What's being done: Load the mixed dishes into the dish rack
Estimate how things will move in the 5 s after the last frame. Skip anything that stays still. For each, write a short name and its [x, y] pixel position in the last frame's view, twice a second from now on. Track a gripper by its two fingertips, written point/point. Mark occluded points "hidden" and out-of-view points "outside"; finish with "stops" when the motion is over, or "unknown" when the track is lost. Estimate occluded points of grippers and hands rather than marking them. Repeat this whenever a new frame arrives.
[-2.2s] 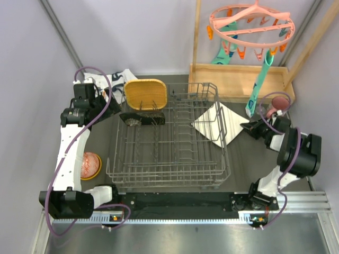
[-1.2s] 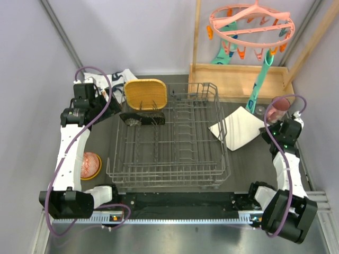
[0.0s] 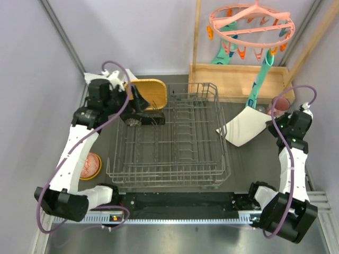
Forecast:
white square plate: [244, 126] [242, 126] [240, 127] [239, 126] [239, 125] [240, 122] [240, 120] stops
robot's left gripper: [135, 107]/[149, 104] [171, 105]/[187, 109] [202, 112]/[218, 122] [219, 121]/[233, 135] [218, 111]/[234, 125] [231, 117]/[244, 134] [238, 126]/[248, 144] [239, 129]/[247, 146] [238, 131]/[243, 142] [238, 134]/[241, 141] [239, 137]/[240, 139]
robot's right gripper: [268, 123]/[268, 123] [264, 122]/[265, 122] [262, 122]/[262, 123] [262, 122]/[262, 122] [261, 121]/[261, 121] [262, 117]/[262, 117] stops

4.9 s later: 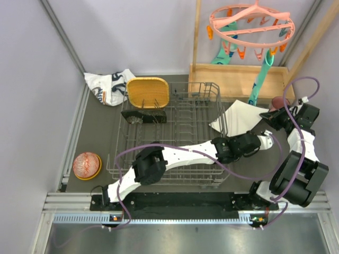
robot's left gripper: [239, 137]/[240, 139] [239, 137]/[239, 138] [239, 137]/[239, 138] [239, 138]/[240, 138] [239, 138]/[239, 139] [238, 139]/[238, 140] [238, 140]/[238, 140] [238, 140]/[238, 140] [237, 140]/[238, 140] [235, 132]/[240, 146] [236, 129]/[245, 147]
robot's right gripper: [261, 115]/[261, 115] [261, 115]/[261, 115] [260, 117]/[260, 117] [260, 117]/[260, 117] [258, 113]/[260, 117] [256, 113]/[258, 119] [251, 114]/[253, 121] [250, 115]/[252, 120] [250, 120]/[250, 120] stops

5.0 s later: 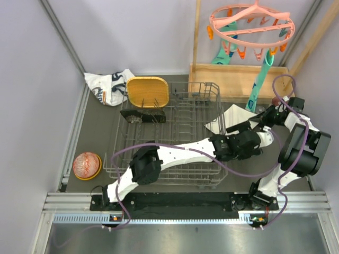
white square plate: [234, 123] [236, 121] [241, 118] [251, 111] [256, 104] [260, 96] [247, 79] [209, 103] [196, 105] [176, 110] [158, 114]
robot's left gripper: [236, 129]/[244, 147] [232, 109]/[246, 127] [197, 87]/[220, 101] [161, 80]/[188, 88] [157, 81]/[183, 89] [144, 78]/[171, 85] [132, 75]/[160, 80] [123, 76]/[151, 78] [115, 77]/[142, 78] [115, 78]/[142, 79] [112, 79]/[139, 79]
robot's right gripper: [249, 120]/[249, 121] [249, 120]/[249, 121] [257, 113]/[257, 114] [268, 104]/[269, 105] [275, 98]/[276, 99] [281, 91]/[282, 91] [271, 71]/[272, 71] [219, 78]/[219, 77] [196, 81]/[196, 80] [170, 90]/[171, 89] [151, 96]/[152, 95]

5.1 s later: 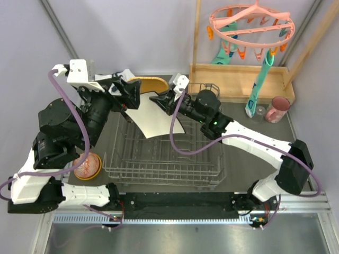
white square plate: [155, 115] [142, 107] [137, 118] [137, 123] [140, 126] [139, 131] [138, 136] [137, 139] [138, 141] [141, 142] [142, 142]
robot's left gripper: [112, 79]/[139, 79] [112, 79]/[139, 79] [112, 77]/[140, 79] [109, 75]/[138, 76] [109, 77]/[138, 78] [109, 79]/[138, 80] [108, 81]/[136, 82] [104, 83]/[131, 83] [107, 85]/[134, 85] [109, 87]/[136, 87] [113, 88]/[140, 89]
robot's right gripper: [150, 96]/[150, 96] [144, 89]/[144, 88] [137, 104]/[137, 103] [138, 105]/[138, 104] [142, 112]/[142, 111] [141, 120]/[141, 119] [144, 129]/[144, 126] [146, 136]/[145, 132] [152, 148]/[150, 136] [161, 139]/[159, 126] [184, 104]/[192, 84]

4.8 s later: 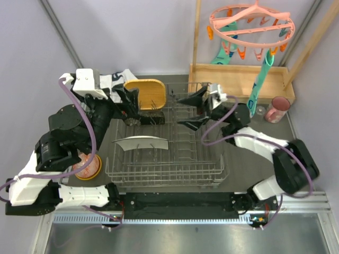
robot's left gripper: [111, 88]/[137, 89] [118, 87]/[145, 89] [124, 90]/[152, 92] [129, 91]/[156, 93] [126, 92]/[152, 93] [121, 93]/[147, 93] [121, 98]/[146, 98] [123, 100]/[148, 100] stops
robot's right gripper: [176, 120]/[177, 102] [200, 86]/[218, 76] [211, 106]/[230, 107] [244, 102]/[262, 112] [248, 105]/[265, 117] [264, 104]/[277, 119] [268, 108]/[280, 121] [267, 109]/[278, 120] [268, 113]/[277, 122] [269, 114]/[274, 120] [271, 115]/[273, 118]

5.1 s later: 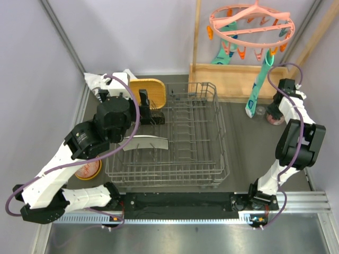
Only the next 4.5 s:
pink patterned mug: [276, 115] [275, 119] [281, 112] [276, 95] [246, 87] [220, 89] [207, 91] [204, 86] [202, 80] [201, 73]
robot's left gripper: [124, 100]/[148, 100] [122, 101]/[146, 100] [122, 101]/[146, 101] [125, 102]/[149, 102] [129, 103]/[152, 103] [128, 103]/[151, 103] [138, 103]/[160, 104] [149, 94]/[167, 92] [162, 91]/[169, 84] [171, 91]/[174, 84]
robot's right gripper: [271, 116]/[273, 118] [272, 118]/[274, 121] [281, 110]/[284, 113] [276, 99]/[279, 102] [246, 91]/[250, 92] [223, 96]/[226, 96] [212, 96]/[215, 96] [209, 93]/[211, 94] [209, 84]/[210, 86] [209, 82]/[209, 83]

